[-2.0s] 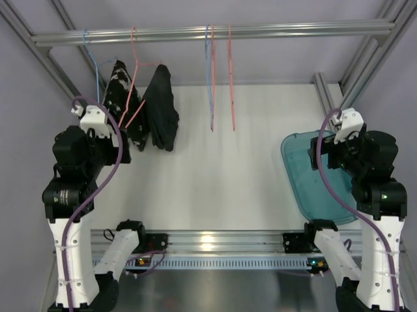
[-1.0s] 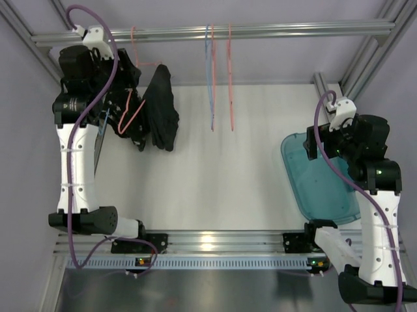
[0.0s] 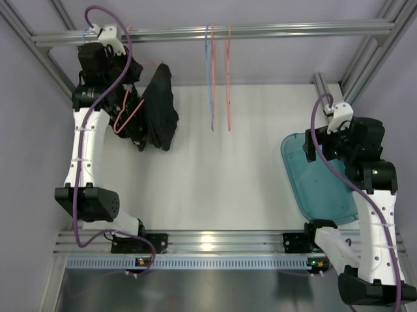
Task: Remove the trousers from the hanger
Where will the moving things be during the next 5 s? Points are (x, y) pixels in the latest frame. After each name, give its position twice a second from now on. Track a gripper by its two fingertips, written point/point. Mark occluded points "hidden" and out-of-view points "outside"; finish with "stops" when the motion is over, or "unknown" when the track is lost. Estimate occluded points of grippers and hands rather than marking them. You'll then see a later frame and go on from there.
black trousers: (160, 108) (165, 103) (164, 100) (171, 113) (166, 140) (164, 135) (166, 127) (166, 121) (167, 125) stops
pink wire hanger: (135, 88) (137, 89) (134, 93) (129, 112) (131, 133) (125, 127) (124, 122) (124, 119) (126, 121) (127, 121) (129, 124)
robot's left gripper: (139, 67)/(140, 67) (140, 64)/(140, 64) (135, 64)/(135, 64) (126, 92)/(127, 92) (129, 114)/(129, 114) (122, 107)/(123, 107) (122, 101)/(123, 101) (124, 98)/(125, 98) (126, 99)/(126, 99) (127, 100)/(128, 100) (129, 104)/(130, 104)
robot's right gripper: (304, 147)/(330, 140) (305, 146)/(332, 139) (303, 145)/(329, 137) (287, 141)/(309, 125) (229, 141)/(241, 115) (157, 161)/(171, 133) (155, 143)/(173, 121) (160, 132)/(177, 112) (154, 140)/(169, 116) (156, 135)/(163, 123) (162, 128)/(163, 127)

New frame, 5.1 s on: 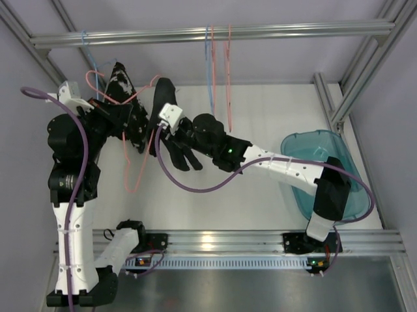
black trousers: (169, 125) (178, 128) (217, 134) (271, 152) (339, 164) (344, 172) (320, 168) (316, 168) stops
pink wire hanger: (129, 124) (137, 136) (140, 138) (141, 138) (143, 137) (145, 137) (143, 132) (144, 106) (157, 85) (172, 79) (184, 79)
robot's left gripper: (129, 106)/(129, 105) (137, 119)/(137, 119) (137, 124)/(138, 124) (136, 122)/(136, 122) (139, 121)/(140, 121) (141, 121)/(142, 121) (140, 117)/(141, 117) (145, 87)/(145, 87) (163, 64)/(164, 64) (172, 61)/(173, 61) (188, 63)/(188, 63)
robot's right gripper: (162, 127)/(163, 126) (175, 115)/(176, 114) (214, 135)/(214, 134) (275, 151)/(275, 150) (358, 147)/(360, 146) (352, 161)/(353, 161) (305, 153)/(322, 147) (301, 129)/(329, 123) (308, 117)/(340, 111) (305, 119)/(335, 115) (304, 119)/(334, 115)

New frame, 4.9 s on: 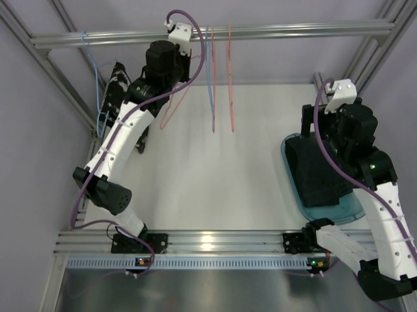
pink wire hanger: (184, 79) (188, 79) (191, 79) stops
black and white patterned trousers: (126, 110) (126, 110) (126, 110) (126, 110) (126, 110) (126, 110) (126, 110) (127, 108) (127, 103) (130, 103) (127, 91)
blue wire hanger: (102, 88) (102, 88) (102, 88) (102, 88) (102, 88) (102, 88) (102, 88) (104, 87) (105, 85) (107, 83) (106, 77)
robot's left gripper: (186, 63)/(186, 63) (181, 66)/(193, 70) (149, 85)/(168, 91) (114, 102)/(136, 102) (102, 95)/(121, 91) (74, 84)/(91, 80) (88, 84)/(101, 83) (101, 72)/(110, 71) (105, 70)/(105, 70) (109, 67)/(109, 67) (104, 57)/(105, 57)
robot's right gripper: (304, 119)/(334, 115) (303, 119)/(333, 115) (302, 119)/(332, 115) (298, 119)/(327, 115) (296, 120)/(325, 115) (291, 117)/(319, 111) (289, 119)/(317, 113) stops

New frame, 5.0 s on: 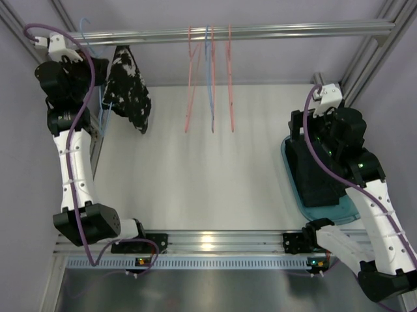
black and white patterned trousers: (127, 90) (141, 118) (138, 142) (137, 143) (134, 142) (133, 141) (133, 137) (135, 132) (140, 130) (143, 130) (145, 129)
blue wire hanger: (106, 77) (115, 108) (114, 126) (111, 127) (110, 124) (109, 122) (108, 120) (108, 119) (110, 117) stops
robot's left gripper: (105, 58)/(105, 58) (117, 90)/(117, 90) (119, 113)/(119, 113) (112, 107)/(112, 107) (111, 106)/(112, 106) (110, 102)/(110, 102) (108, 101)/(108, 100) (108, 99)/(108, 99) (111, 100)/(111, 100) stops
robot's right gripper: (291, 122)/(318, 116) (283, 124)/(309, 112) (258, 131)/(278, 110) (182, 152)/(199, 126) (148, 161)/(166, 138) (131, 165)/(150, 141) (127, 155)/(147, 136) (126, 137)/(142, 124) (139, 137)/(146, 130) (141, 139)/(150, 130) (144, 138)/(155, 127)

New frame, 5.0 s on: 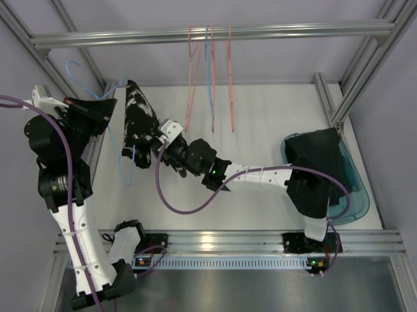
black and white patterned trousers: (145, 129) (148, 127) (157, 136) (161, 123) (184, 126) (238, 143) (319, 132) (356, 165) (348, 178) (329, 172) (319, 167)
blue wire hanger: (113, 117) (116, 121) (122, 134) (127, 148) (127, 153) (127, 155) (129, 156) (132, 155) (131, 153) (132, 150) (131, 136)
robot's left gripper: (112, 100)/(112, 100) (113, 101)/(114, 101) (121, 119)/(121, 118) (124, 137)/(125, 137) (125, 145)/(125, 144) (124, 146)/(124, 146) (128, 146)/(128, 146) (133, 143)/(134, 143) (132, 142)/(132, 142) (132, 138)/(133, 138) (133, 126)/(134, 126)
robot's right gripper: (145, 138)/(155, 127) (147, 125)/(148, 124) (153, 121)/(154, 121) (159, 99)/(160, 98) (190, 118)/(191, 117) (260, 122)/(261, 121) (347, 118)/(348, 117) (381, 159)/(383, 159) (362, 168)/(364, 168) (328, 142)/(329, 142) (307, 134)/(332, 132)

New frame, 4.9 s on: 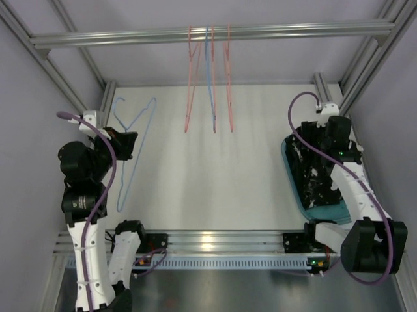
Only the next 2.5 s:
blue wire hanger: (132, 145) (126, 113) (145, 78) (164, 77) (176, 78) (177, 79)
robot's left gripper: (135, 133)/(135, 133) (130, 99)/(130, 99) (149, 66)/(149, 66) (169, 65)/(169, 65) (167, 65)/(180, 66) (134, 72)/(161, 74)
robot's right gripper: (307, 136)/(330, 135) (315, 122)/(344, 121) (319, 119)/(349, 120) (319, 118)/(348, 120) (317, 118)/(346, 119) (313, 118)/(342, 117)

